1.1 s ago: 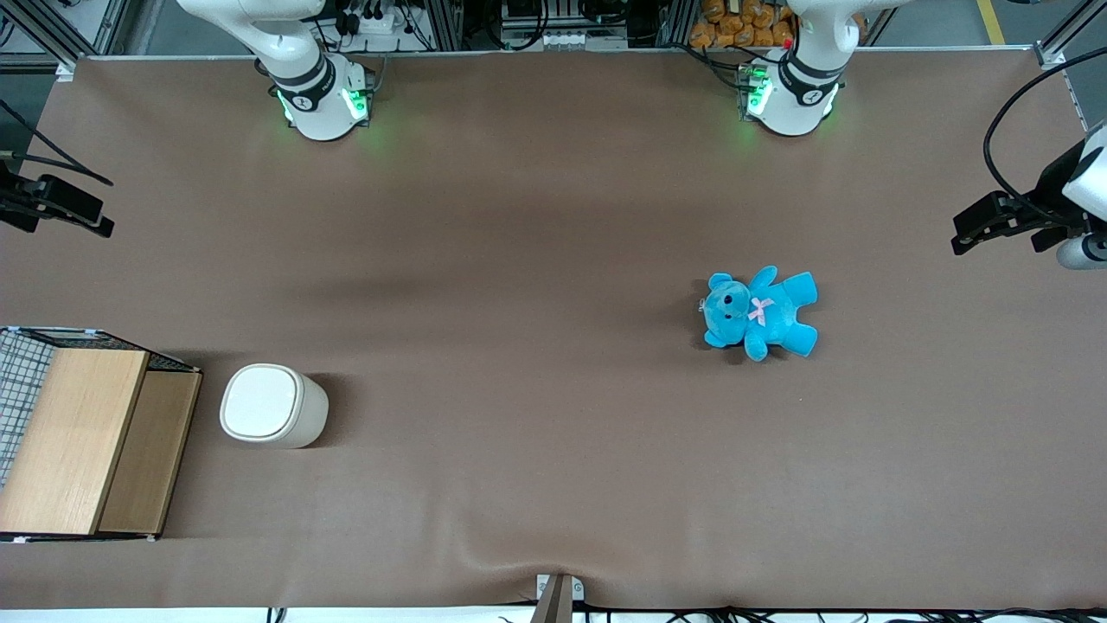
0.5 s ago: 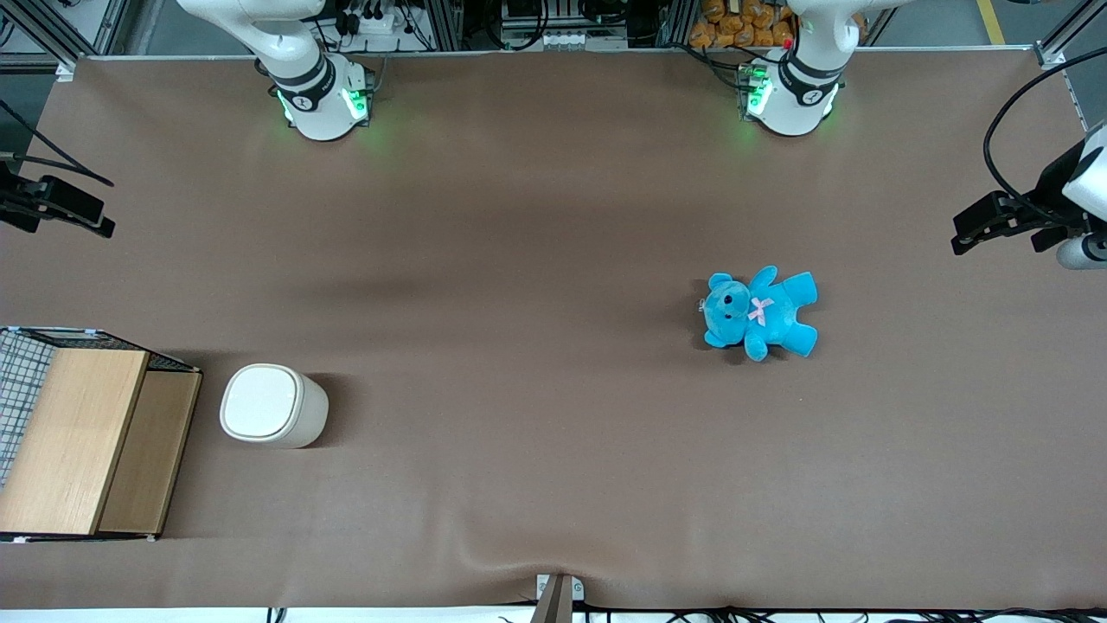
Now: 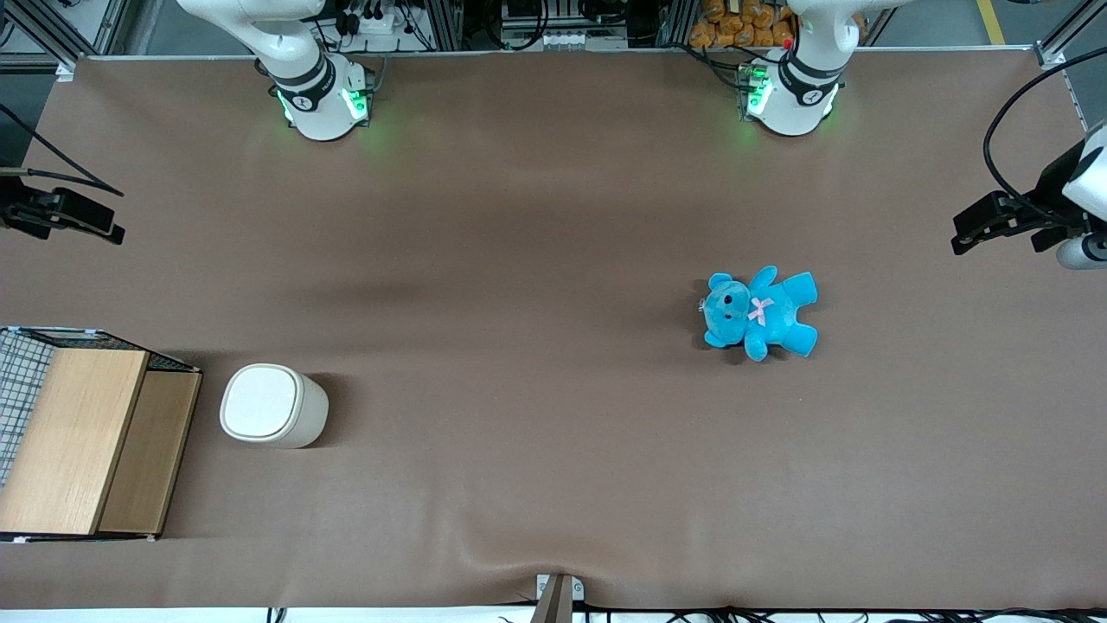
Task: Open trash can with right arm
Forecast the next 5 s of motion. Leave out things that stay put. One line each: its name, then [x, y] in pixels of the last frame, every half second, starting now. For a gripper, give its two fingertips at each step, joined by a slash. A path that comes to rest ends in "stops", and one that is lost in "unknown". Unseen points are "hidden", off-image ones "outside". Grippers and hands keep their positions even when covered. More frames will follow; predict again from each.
left gripper: [121, 242]/[125, 230] [134, 260]/[138, 248] [154, 298]/[157, 288] [175, 338]/[177, 329] [198, 375]/[200, 367] [225, 397]/[225, 390] [234, 407]/[235, 400] [239, 408]/[240, 401] [240, 404]/[241, 397] [221, 392]/[221, 384] [199, 377]/[201, 369]

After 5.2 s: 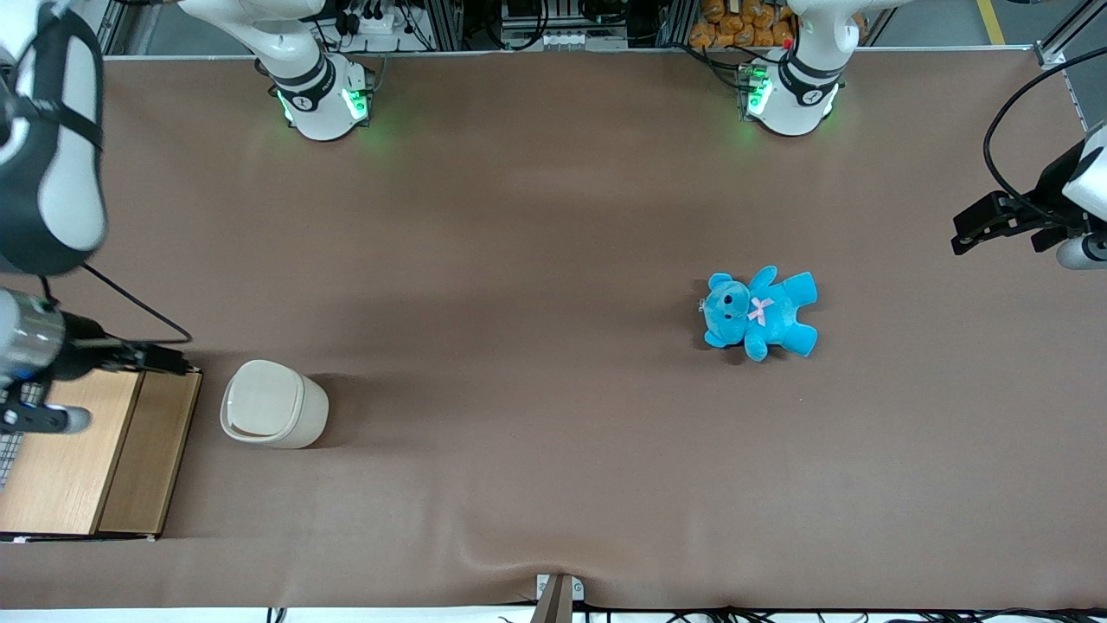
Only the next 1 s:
left gripper: [189, 370]/[190, 362] [140, 312]/[144, 300] [119, 235]/[123, 223]

